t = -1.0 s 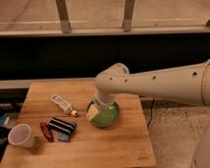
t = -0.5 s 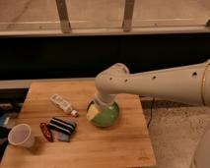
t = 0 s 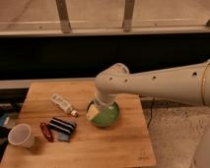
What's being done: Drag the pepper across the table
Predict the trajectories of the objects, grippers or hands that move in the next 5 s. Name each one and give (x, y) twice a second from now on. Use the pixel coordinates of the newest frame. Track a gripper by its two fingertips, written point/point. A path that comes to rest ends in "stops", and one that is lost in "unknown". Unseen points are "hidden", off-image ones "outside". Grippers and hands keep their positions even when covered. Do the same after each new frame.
robot's right gripper: (90, 118)/(107, 103) (90, 118)/(107, 103) (90, 119)/(107, 103) (87, 117)/(104, 101) (69, 111)/(84, 94) (61, 113)/(77, 94) (59, 116)/(75, 97) (44, 134)/(60, 112) (42, 136)/(57, 113) (32, 148)/(48, 124) (30, 153)/(45, 129)

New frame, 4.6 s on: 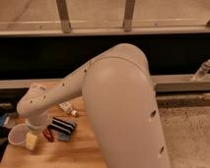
red chili pepper: (47, 132) (47, 132) (47, 133) (48, 133) (48, 133) (48, 134) (47, 133) (46, 133) (47, 125) (47, 116) (43, 109)
robot's right gripper: (32, 149)/(47, 125) (30, 153)/(45, 130) (32, 154)/(47, 132) (33, 153)/(48, 132) (34, 151)/(49, 129) (38, 147)/(50, 130) (43, 141)/(47, 136) (44, 138)/(45, 137) (46, 129)/(47, 128) (47, 122)/(48, 121) (43, 114)/(44, 113)

